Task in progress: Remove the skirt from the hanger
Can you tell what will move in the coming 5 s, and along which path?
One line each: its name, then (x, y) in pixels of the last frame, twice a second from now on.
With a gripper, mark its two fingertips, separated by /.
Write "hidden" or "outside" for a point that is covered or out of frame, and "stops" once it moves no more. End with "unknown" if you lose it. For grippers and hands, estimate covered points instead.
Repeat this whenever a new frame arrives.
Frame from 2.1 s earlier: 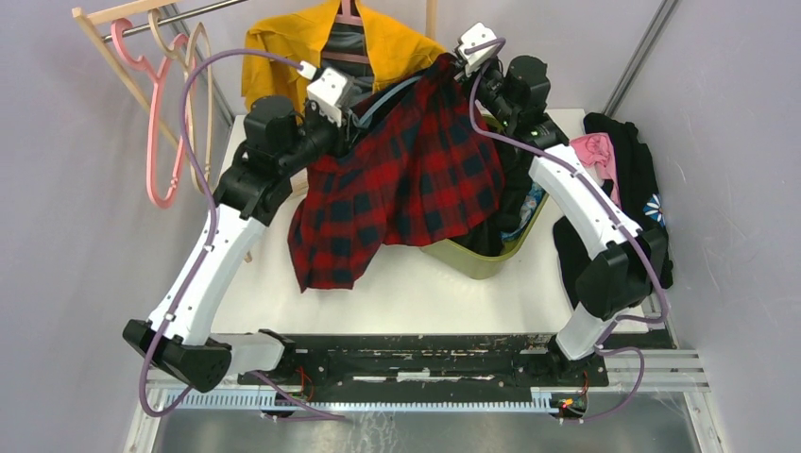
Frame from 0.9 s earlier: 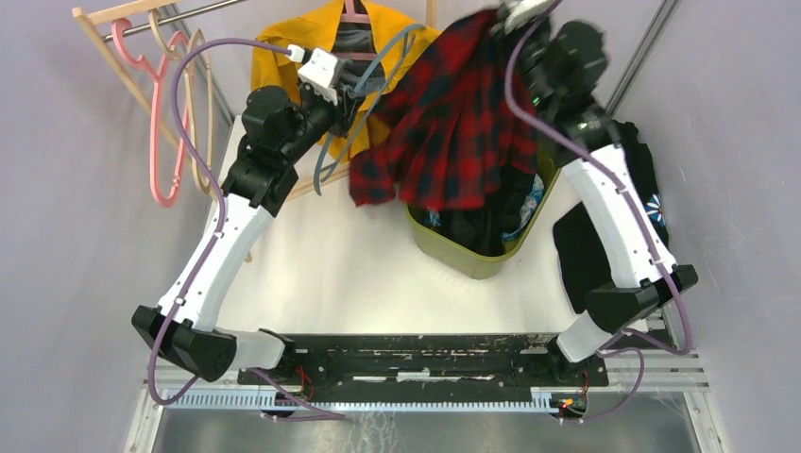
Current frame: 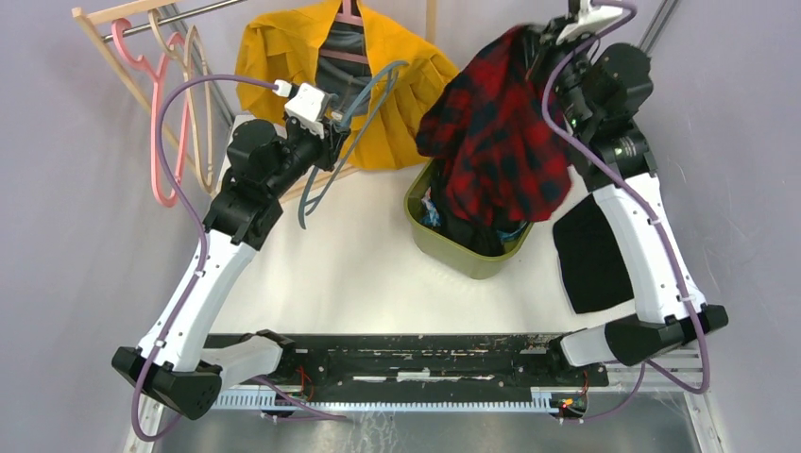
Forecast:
red plaid skirt: (498, 131) (473, 185) (478, 191) stops
blue-grey hanger: (350, 138) (352, 145) (348, 151) (343, 158) (323, 165) (283, 147) (260, 127) (253, 98) (246, 79) (235, 71) (227, 69)
yellow pleated skirt: (353, 83) (360, 83) stops
robot's left gripper: (341, 124)/(348, 128) (342, 130)/(349, 134) (341, 135)/(348, 139) (341, 139)/(348, 142) (323, 147)/(330, 150) (268, 127)/(278, 127) (257, 112)/(265, 112) (254, 85)/(262, 85) (246, 57)/(254, 57) (227, 44)/(236, 43) (216, 38)/(224, 37)
robot's right gripper: (526, 23)/(526, 23) (506, 153)/(506, 153) (487, 205)/(487, 205) (479, 192)/(501, 189) (472, 111)/(503, 104) (435, 91)/(460, 83) (476, 79)/(501, 74) (486, 84)/(510, 81) (499, 87)/(525, 82) stops

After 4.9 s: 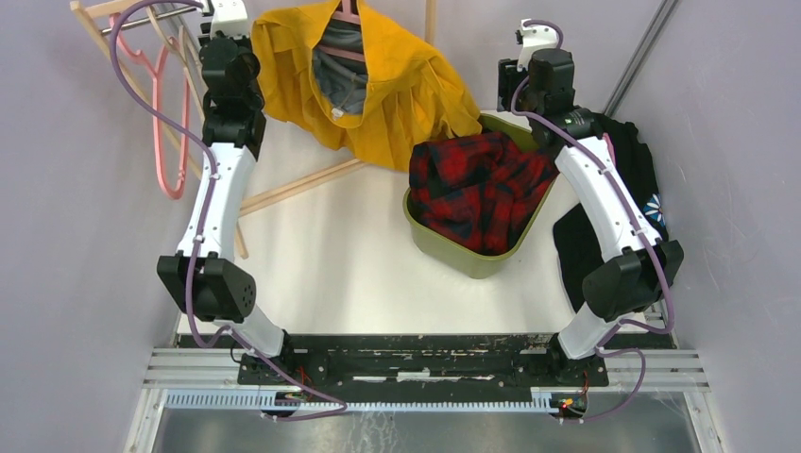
blue-grey hanger: (228, 69) (231, 74) (246, 87) (258, 78) (262, 56) (259, 50) (257, 51) (254, 55) (252, 60) (250, 67) (244, 73)
beige hanger: (193, 96) (192, 97) (192, 98) (190, 98) (181, 101) (178, 101) (176, 97) stops
robot's left gripper: (217, 38)/(225, 37) (219, 50)/(227, 48) (233, 72)/(241, 71) (246, 61)/(254, 60) (244, 16)/(252, 15) (234, 11)/(241, 10) (230, 18)/(237, 16) (230, 20)/(237, 19) (225, 25)/(235, 22) (205, 27)/(235, 19) (192, 38)/(228, 29)
robot's right gripper: (503, 90)/(528, 86) (505, 89)/(530, 86) (507, 99)/(532, 96) (514, 108)/(539, 105) (522, 116)/(547, 112) stops

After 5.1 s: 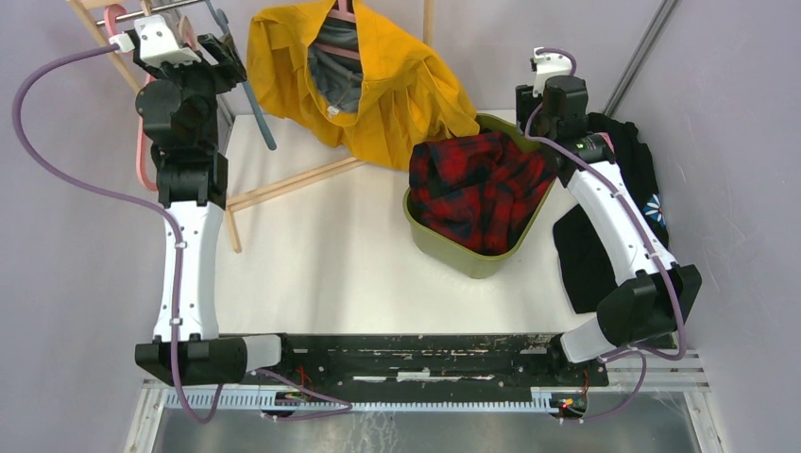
blue-grey hanger: (243, 75) (226, 78) (226, 77) (232, 75) (235, 73) (232, 73) (230, 73) (235, 76) (229, 79) stops
yellow pleated skirt: (363, 84) (363, 84) (365, 84) (364, 84) (358, 83) (359, 84) (361, 85) (358, 85) (354, 88) (351, 90) (350, 94)
pink skirt hanger: (338, 40) (338, 40) (339, 40) (337, 39) (333, 35) (332, 32) (332, 30) (330, 31) (329, 27) stops
beige hanger: (175, 95) (180, 93) (187, 91) (190, 87) (191, 83) (193, 83) (194, 83) (194, 85) (194, 88) (192, 91) (186, 92)
robot's left gripper: (189, 43)/(226, 34) (210, 30)/(244, 26) (302, 50)/(331, 53) (300, 62)/(330, 66) (305, 68)/(334, 71) (314, 74)/(342, 76) (305, 83)/(334, 85) (300, 85)/(330, 87) (320, 54)/(347, 54) (339, 32)/(362, 28) (351, 41)/(373, 37)
robot's right gripper: (525, 114)/(549, 111) (521, 114)/(546, 109) (502, 79)/(526, 68) (467, 75)/(484, 70) (438, 112)/(453, 106) (432, 125)/(450, 115) (435, 62)/(456, 48) (423, 87)/(441, 77) (414, 130)/(431, 121) (409, 147)/(424, 139) (389, 154)/(403, 145)

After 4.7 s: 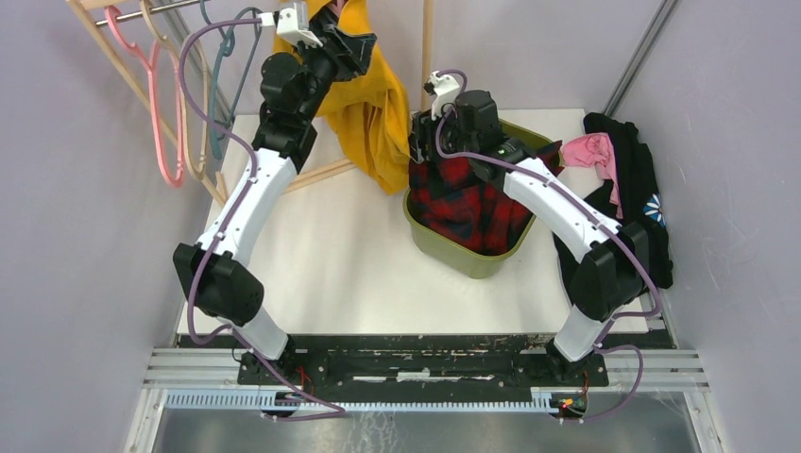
blue-grey hanger: (228, 80) (226, 79) (223, 77) (219, 73) (226, 74) (230, 76) (230, 77) (227, 76) (207, 78) (191, 79) (205, 75)
yellow pleated skirt: (350, 90) (350, 98) (343, 97) (326, 95) (309, 91) (304, 90) (309, 89) (312, 85) (308, 67) (308, 78) (311, 87)
pink skirt hanger: (328, 23) (328, 20) (320, 17) (304, 16) (291, 17) (284, 19) (283, 21) (280, 17) (272, 4) (277, 16) (282, 34)
pink plastic hanger: (161, 98) (159, 98) (152, 99) (150, 99) (148, 99) (147, 99) (147, 100) (146, 101) (130, 103) (156, 86) (162, 84)
beige hanger: (189, 91) (184, 92) (175, 93) (171, 92) (171, 92) (175, 93) (179, 94) (175, 95) (154, 96) (171, 85) (177, 82)
robot's left gripper: (350, 37)/(372, 34) (350, 44)/(373, 41) (331, 52)/(358, 51) (296, 56)/(326, 55) (281, 64)/(287, 64) (292, 61)/(293, 61) (291, 57)/(293, 57) (290, 54)/(292, 54) (284, 28)/(286, 28) (287, 46)/(289, 45) (297, 69)/(298, 69)
robot's right gripper: (401, 147)/(416, 139) (381, 163)/(395, 153) (376, 166)/(389, 154) (379, 164)/(392, 151) (387, 160)/(401, 147) (399, 157)/(414, 144) (403, 167)/(418, 154) (402, 169)/(417, 157) (402, 171)/(417, 159) stops

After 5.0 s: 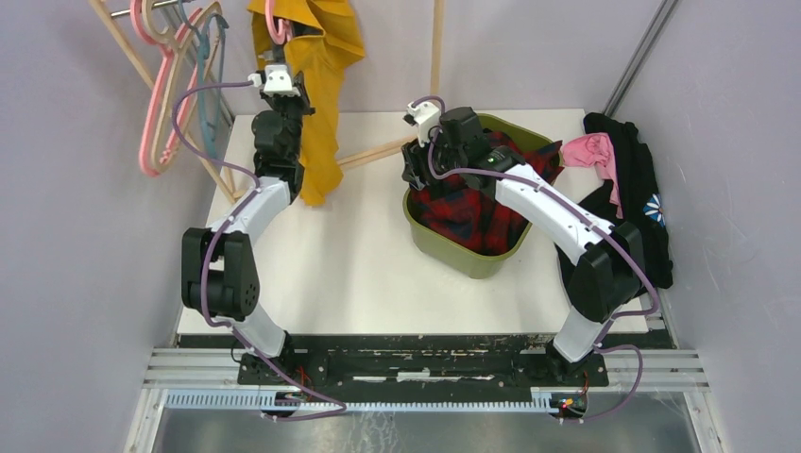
blue-grey hanger: (206, 75) (215, 73) (212, 73) (204, 70) (206, 75) (210, 77) (220, 74) (229, 71) (230, 71) (234, 70) (238, 71)
yellow pleated skirt: (312, 88) (330, 134) (329, 194) (321, 218) (317, 245) (314, 259) (315, 263) (314, 260) (322, 226) (355, 207) (371, 198)
pink skirt hanger: (283, 35) (308, 76) (327, 124) (333, 146) (341, 170) (347, 181) (349, 185) (348, 179) (351, 152) stops
pink plastic hanger: (163, 84) (169, 86) (169, 85) (163, 82) (167, 84) (172, 85) (180, 83) (186, 78) (189, 76) stops
beige hanger: (178, 81) (185, 84) (182, 82) (176, 79) (177, 81) (183, 82) (193, 81) (201, 76) (205, 74) stops
robot's left gripper: (298, 70)/(299, 70) (303, 115)/(304, 116) (311, 176)/(313, 177) (305, 188)/(306, 189) (306, 213)/(307, 214) (317, 222)/(318, 223) (318, 229)/(319, 231) (311, 225)/(312, 226) (286, 167)/(297, 176) (305, 172)/(316, 179) (320, 146)/(332, 153)
robot's right gripper: (404, 177)/(418, 165) (419, 174)/(433, 161) (430, 143)/(447, 125) (393, 124)/(405, 104) (379, 167)/(384, 144) (402, 180)/(403, 153) (388, 192)/(387, 166) (384, 188)/(384, 187) (395, 172)/(396, 170) (407, 168)/(407, 166) (408, 170)/(408, 168)

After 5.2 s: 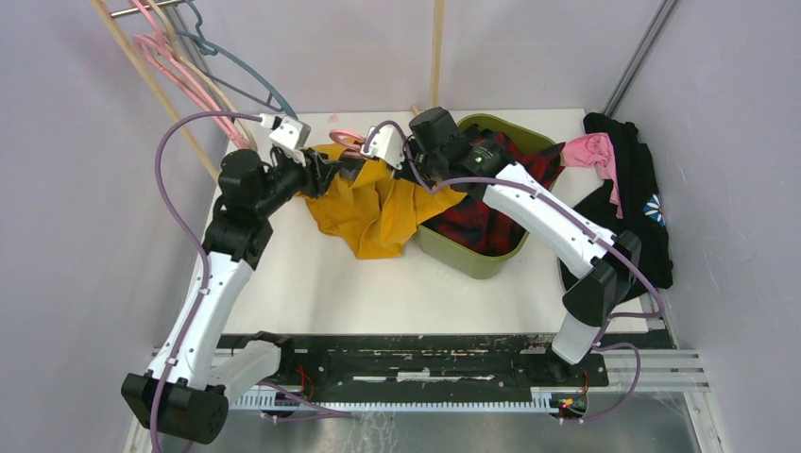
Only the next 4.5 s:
red plaid skirt: (482, 189) (483, 189) (484, 189) (485, 189) (486, 189) (487, 190) (489, 190) (490, 191) (493, 191) (499, 193)
blue-grey hanger: (239, 71) (234, 71) (230, 72) (226, 74) stops
yellow pleated skirt: (372, 199) (374, 200) (378, 201) (381, 205) (381, 209) (380, 211) (381, 213) (383, 215) (388, 218) (402, 225)
pink skirt hanger: (353, 149) (357, 148) (355, 151) (352, 155) (359, 156) (361, 161) (363, 163) (364, 165) (367, 168) (373, 170)
robot's left gripper: (329, 155)/(341, 162) (352, 164)/(352, 164) (314, 153)/(314, 153) (322, 213)/(322, 213) (305, 155)/(329, 171) (330, 148)/(345, 168) (348, 144)/(360, 166) (362, 164)/(371, 182) (363, 167)/(372, 184) (348, 185)/(357, 199)
robot's right gripper: (410, 170)/(410, 168) (413, 170)/(414, 167) (412, 171)/(413, 168) (414, 172)/(415, 170) (419, 176)/(420, 174) (423, 179)/(423, 176) (425, 179)/(426, 177) (426, 180)/(426, 177) (428, 182)/(429, 180) (437, 183)/(438, 180)

